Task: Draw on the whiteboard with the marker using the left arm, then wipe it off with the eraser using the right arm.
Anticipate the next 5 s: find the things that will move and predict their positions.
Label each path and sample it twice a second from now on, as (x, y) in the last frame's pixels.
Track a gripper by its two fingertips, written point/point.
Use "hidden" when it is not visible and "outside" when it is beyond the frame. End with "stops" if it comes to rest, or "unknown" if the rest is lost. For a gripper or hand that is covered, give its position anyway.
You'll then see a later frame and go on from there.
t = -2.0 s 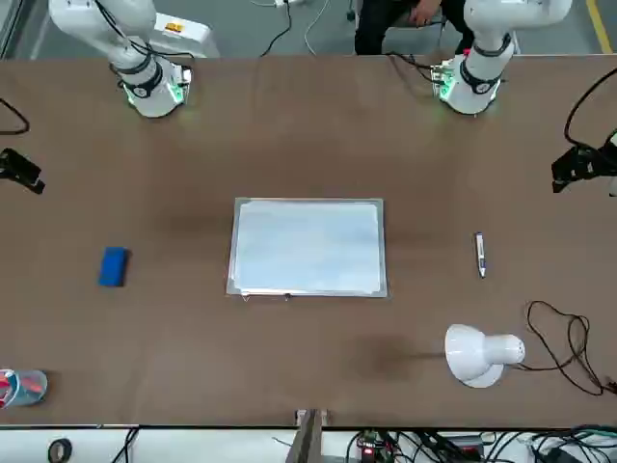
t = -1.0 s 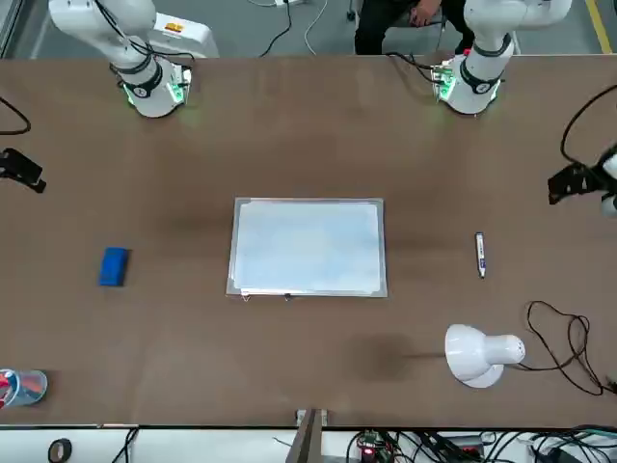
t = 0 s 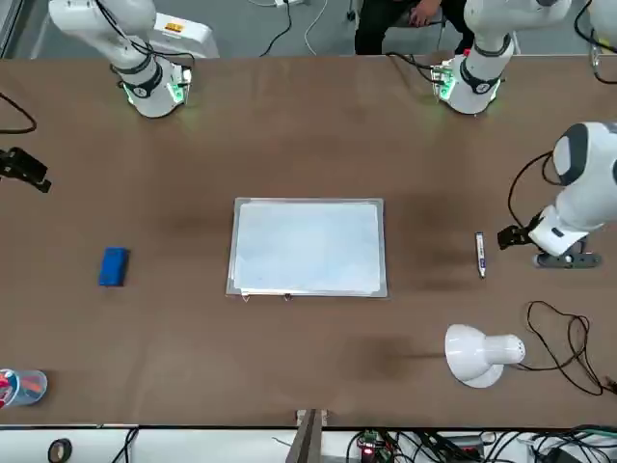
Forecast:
white and blue marker: (480, 255) (480, 255) (480, 255) (480, 255) (480, 255) (479, 256) (478, 260) (449, 256) (392, 241) (340, 232) (300, 232)
left gripper: (46, 192)/(51, 183) (45, 193)/(49, 183) (42, 193)/(46, 184) (40, 196)/(43, 186) (39, 196)/(43, 187) (39, 197)/(42, 188) (39, 198)/(42, 189) (37, 199)/(42, 191) stops
right gripper: (501, 249)/(499, 240) (481, 248)/(478, 239) (471, 247)/(469, 238) (471, 247)/(469, 238) (472, 247)/(470, 238) (473, 247)/(470, 239) (472, 251)/(469, 243) (441, 246)/(438, 238) (387, 237)/(384, 229) (336, 235)/(333, 226) (294, 232)/(292, 225)

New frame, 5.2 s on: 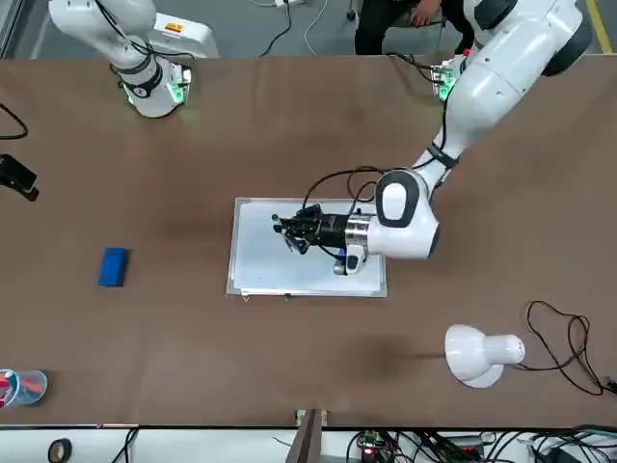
white and blue marker: (283, 232) (273, 235) (266, 236) (265, 235) (261, 231) (263, 231) (265, 234) (267, 236) (271, 241) (275, 242) (279, 239)
left gripper: (34, 201)/(39, 191) (40, 203)/(45, 194) (43, 205)/(48, 196) (43, 205)/(47, 196) (45, 205)/(49, 195) (48, 203)/(52, 193) (52, 201)/(56, 191) (55, 199)/(59, 189) stops
right gripper: (277, 231)/(276, 225) (266, 233)/(266, 227) (260, 234)/(260, 228) (259, 234)/(259, 228) (255, 230)/(256, 224) (257, 230)/(258, 225) (259, 233)/(260, 227) (261, 235)/(261, 230) (266, 240)/(266, 235) (269, 241)/(269, 236) (273, 238)/(273, 232)

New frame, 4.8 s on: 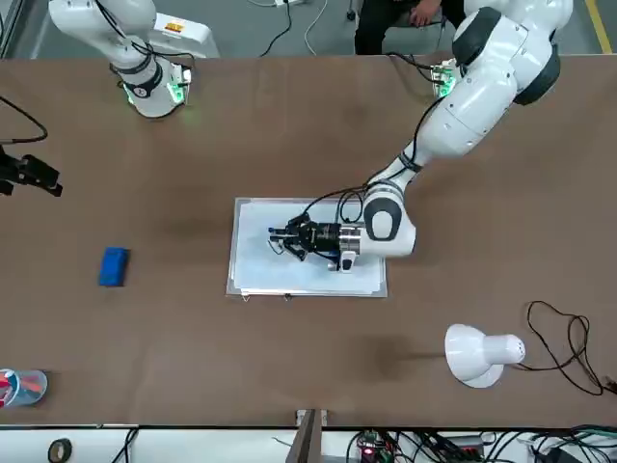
white and blue marker: (277, 241) (283, 239) (289, 242) (293, 247) (299, 253) (333, 258) (390, 262) (439, 263) (469, 263) (477, 261) (475, 260)
left gripper: (59, 196)/(62, 186) (59, 196)/(63, 186) (60, 195)/(63, 186) (64, 194)/(66, 184) (71, 192)/(73, 183) (58, 203)/(60, 194) (61, 241)/(64, 233) (74, 260)/(75, 252) (88, 264)/(89, 255) (95, 265)/(97, 255) (102, 267)/(105, 257)
right gripper: (271, 240)/(271, 234) (276, 238)/(277, 232) (282, 240)/(283, 234) (286, 245)/(287, 239) (291, 251)/(292, 245) (323, 253)/(322, 247) (378, 254)/(376, 245) (427, 252)/(425, 243) (458, 249)/(456, 240) (467, 247)/(464, 238) (467, 246)/(464, 238)

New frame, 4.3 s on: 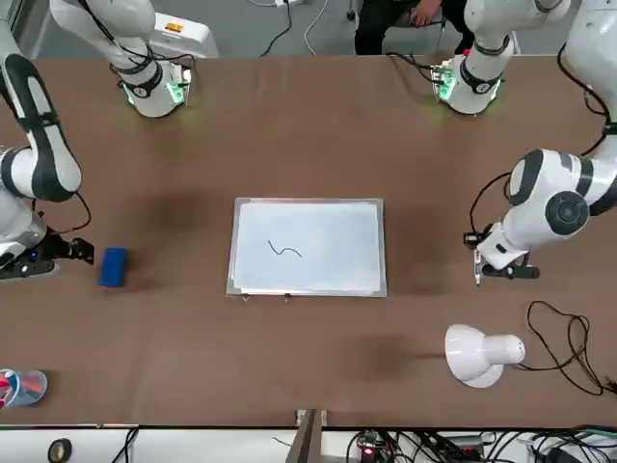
blue eraser: (113, 266) (113, 266) (113, 266) (113, 266) (113, 266) (113, 266) (113, 266) (113, 266) (112, 267) (117, 268) (150, 266)
left gripper: (92, 264)/(94, 255) (99, 267)/(102, 256) (107, 269)/(110, 258) (115, 271)/(118, 259) (116, 271)/(120, 259) (118, 272)/(123, 259) (119, 272)/(124, 258) (118, 273)/(123, 260) (116, 274)/(121, 261) (122, 274)/(126, 261) (155, 272)/(159, 259)
right gripper: (468, 247)/(465, 238) (467, 247)/(464, 238) (466, 246)/(463, 238) (466, 246)/(463, 237) (463, 247)/(461, 238) (461, 247)/(458, 238) (459, 248)/(456, 239) (468, 256)/(465, 247) (499, 263)/(496, 253) (537, 253)/(533, 243) (562, 227)/(558, 217)

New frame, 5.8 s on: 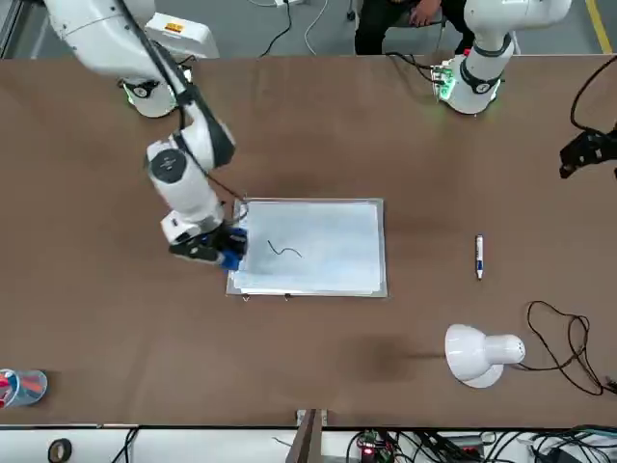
blue eraser: (234, 249) (255, 239) (261, 238) (263, 238) (267, 237) (271, 237) (281, 240) (294, 241) (295, 241) (289, 242) (282, 242)
left gripper: (238, 255)/(243, 244) (259, 246)/(265, 235) (264, 245)/(270, 233) (266, 244)/(273, 233) (270, 244)/(276, 233) (275, 244)/(281, 233) (286, 247)/(292, 236) (299, 248)/(304, 236) (300, 248)/(306, 237) (295, 249)/(301, 238) (289, 250)/(295, 238)
right gripper: (563, 178)/(560, 170) (551, 169)/(549, 159) (546, 170)/(544, 161) (546, 173)/(544, 164) (546, 175)/(544, 166) (546, 176)/(544, 167) stops

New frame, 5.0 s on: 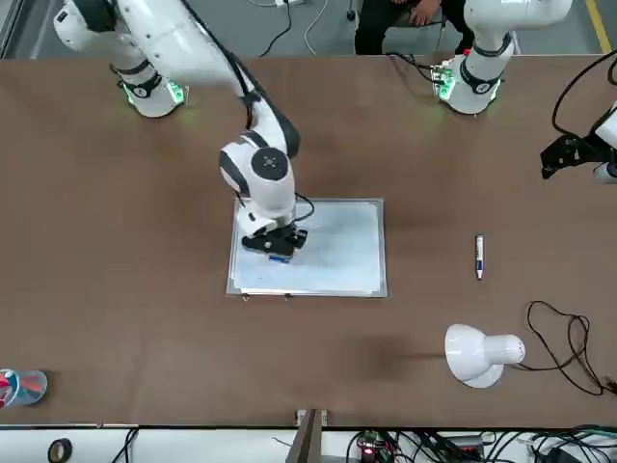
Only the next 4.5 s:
blue eraser: (282, 242) (265, 242) (259, 245) (260, 246) (265, 246) (279, 244) (296, 240) (288, 238) (265, 237) (242, 236)
left gripper: (289, 250)/(295, 238) (270, 250)/(276, 238) (264, 252)/(270, 240) (265, 253)/(271, 241) (270, 253)/(276, 242) (284, 250)/(290, 239) (301, 247)/(306, 235) (293, 245)/(298, 233) (270, 244)/(275, 232) (247, 243)/(252, 232)

